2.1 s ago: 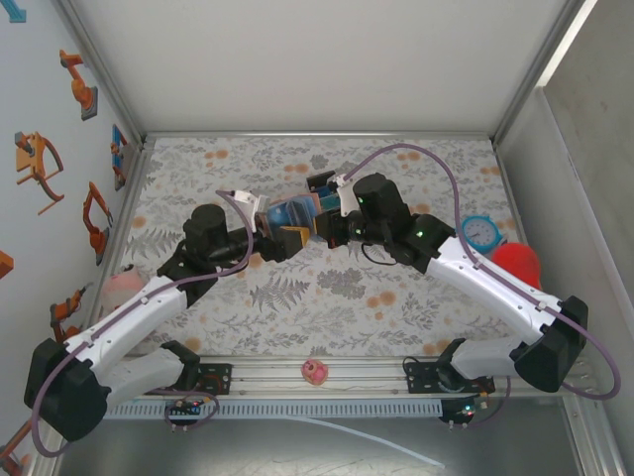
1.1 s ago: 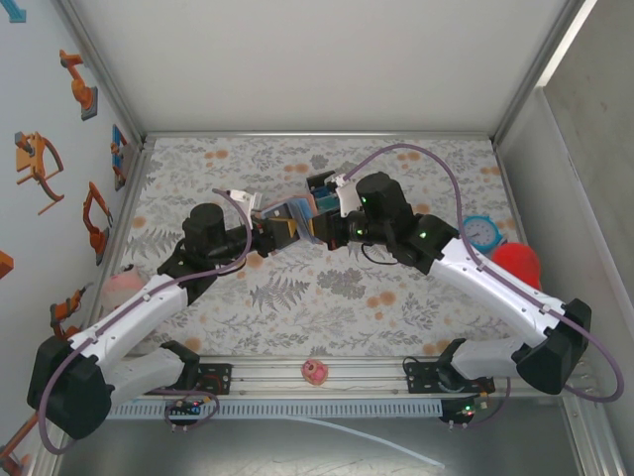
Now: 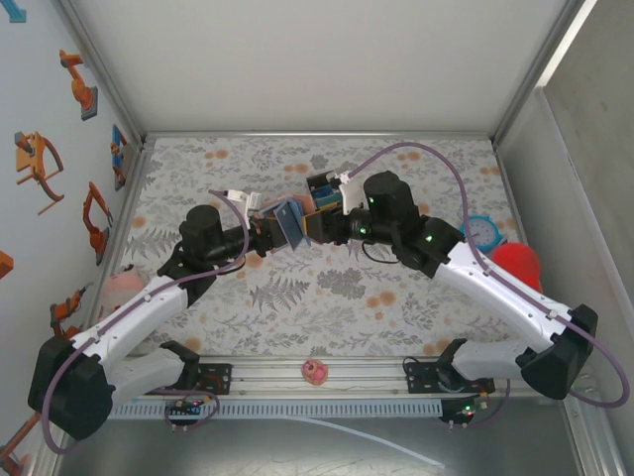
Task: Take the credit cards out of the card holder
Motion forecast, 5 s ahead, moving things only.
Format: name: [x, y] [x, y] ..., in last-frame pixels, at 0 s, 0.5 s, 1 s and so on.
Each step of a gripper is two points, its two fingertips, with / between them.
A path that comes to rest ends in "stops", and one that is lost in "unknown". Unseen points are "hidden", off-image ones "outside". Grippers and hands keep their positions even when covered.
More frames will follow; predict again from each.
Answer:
robot's left gripper: [291, 222]/[293, 223] [292, 223]/[293, 224] [291, 226]/[293, 227] [293, 225]/[295, 225] [295, 225]/[296, 226] [297, 224]/[298, 225] [298, 225]/[299, 225] [297, 224]/[298, 225] [296, 226]/[297, 227] [295, 229]/[297, 230] [289, 227]/[300, 235]
robot's right gripper: [303, 221]/[314, 215] [299, 224]/[315, 217] [298, 231]/[325, 214] [295, 238]/[321, 218] [291, 241]/[315, 222] [293, 238]/[314, 220] [302, 232]/[316, 221] [315, 226]/[319, 222] [314, 225]/[324, 218] [310, 221]/[316, 217] [318, 219]/[320, 218]

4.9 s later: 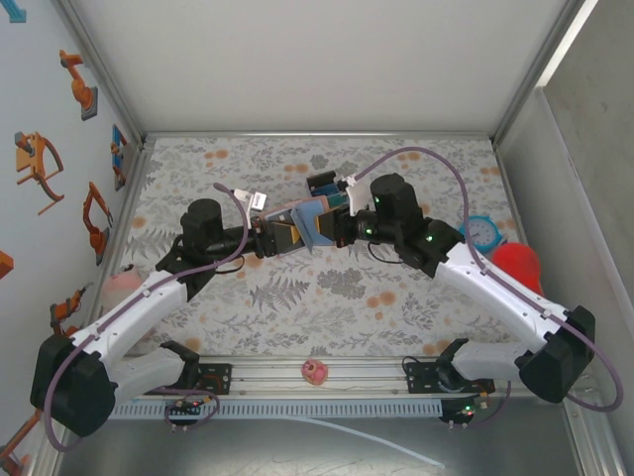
pink card holder with blue sleeves: [302, 224] [318, 219] [314, 241] [315, 258] [322, 265] [328, 270] stops
black credit card: [286, 230] [305, 224] [301, 247] [302, 264] [309, 268] [314, 270] stops
robot's left gripper: [292, 227]/[300, 234] [262, 224]/[286, 231] [242, 233]/[274, 237] [258, 246]/[290, 256] [270, 248]/[301, 261] [274, 251]/[304, 263] [273, 261]/[304, 270] stops
robot's right gripper: [315, 220]/[317, 219] [328, 217]/[331, 216] [315, 240]/[317, 241] [319, 251]/[322, 251] [335, 259]/[337, 260] [344, 258]/[356, 263] [362, 247]/[370, 250] [335, 256]/[339, 258] [328, 263]/[330, 265] stops

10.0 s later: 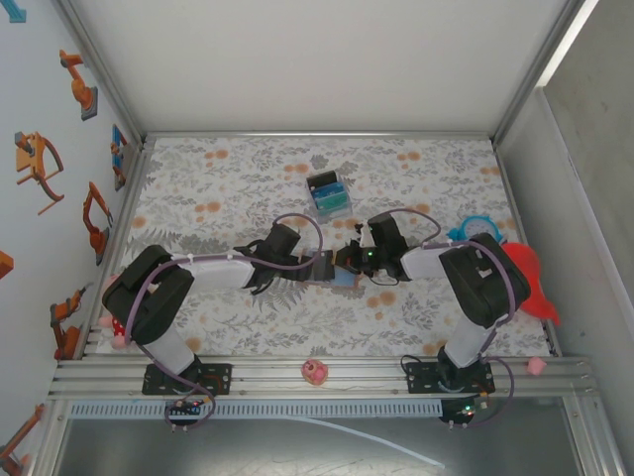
black credit card: [324, 265] [326, 265] [326, 265] [323, 257] [323, 257] [326, 257] [333, 256] [343, 252] [340, 249] [330, 248] [328, 253]
robot's left gripper: [275, 255]/[305, 265] [273, 256]/[302, 268] [280, 250]/[310, 264] [280, 251]/[309, 264] [282, 252]/[311, 264] [282, 253]/[312, 264] [286, 259]/[316, 268] [283, 253]/[315, 260] [277, 223]/[305, 240] [304, 233]/[314, 253] [315, 247]/[318, 256]
robot's right gripper: [333, 262]/[333, 262] [335, 261]/[335, 261] [335, 261]/[335, 261] [331, 251]/[331, 251] [327, 253]/[330, 255] [328, 255]/[328, 255] [337, 255]/[337, 255] [347, 251]/[347, 251] [342, 242]/[342, 242] [331, 247]/[331, 247] [327, 252]/[327, 252]

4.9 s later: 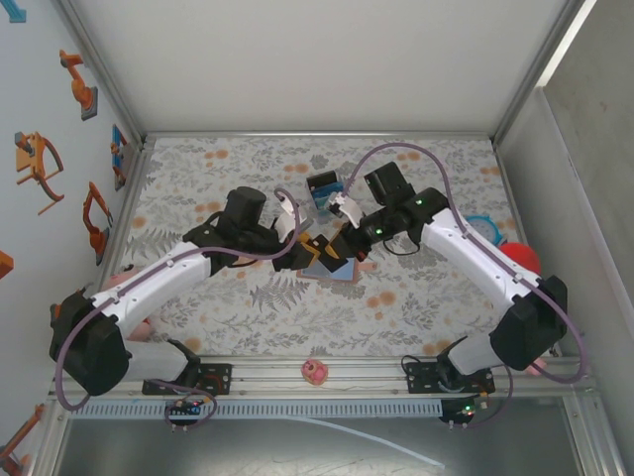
black credit card: [328, 253] [325, 247] [318, 235] [316, 228] [313, 221] [319, 228] [324, 245] [326, 250] [325, 243] [317, 221] [310, 183]
robot's left gripper: [314, 245]/[317, 256] [319, 254]/[319, 254] [307, 237]/[307, 237] [302, 228]/[302, 228] [304, 224]/[304, 224] [291, 211]/[308, 234] [298, 215]/[307, 240] [317, 238]/[319, 253] [322, 240]/[322, 240] [315, 225]/[315, 225] [304, 179]/[304, 179]
robot's right gripper: [327, 250]/[327, 250] [327, 251]/[328, 249] [341, 242]/[352, 229] [323, 224]/[330, 217] [321, 216]/[321, 216] [330, 224]/[330, 224] [333, 246]/[333, 246] [332, 249]/[332, 249] [335, 241]/[335, 241] [340, 240]/[360, 215] [366, 210]/[401, 201]

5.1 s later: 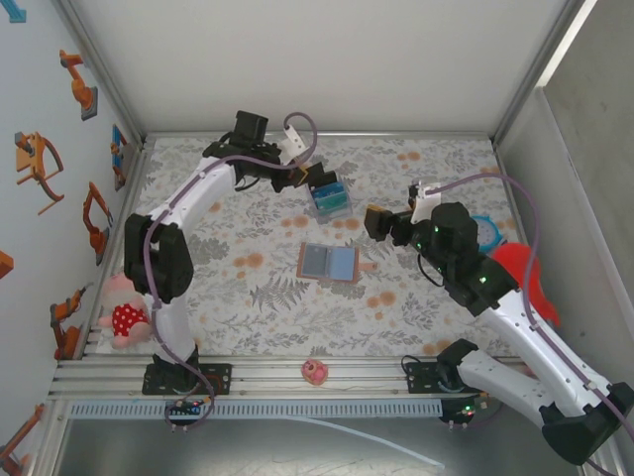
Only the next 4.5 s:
black credit card: [309, 175] [316, 170] [321, 174] [323, 178] [323, 179] [318, 180] [315, 180] stops
robot's left gripper: [306, 176]/[306, 176] [314, 170]/[314, 170] [318, 171]/[318, 171] [320, 175]/[320, 175] [321, 178]/[321, 178] [318, 185]/[318, 185] [312, 185]/[315, 193] [304, 166]/[310, 179] [248, 159]/[276, 172] [213, 185]/[247, 185]
robot's right gripper: [371, 207]/[407, 201] [382, 206]/[419, 208] [384, 206]/[421, 209] [385, 206]/[419, 209] [387, 206]/[418, 209] [387, 206]/[417, 209] [382, 208]/[413, 210] [379, 212]/[405, 213] [354, 238]/[371, 237] [311, 256]/[326, 254]

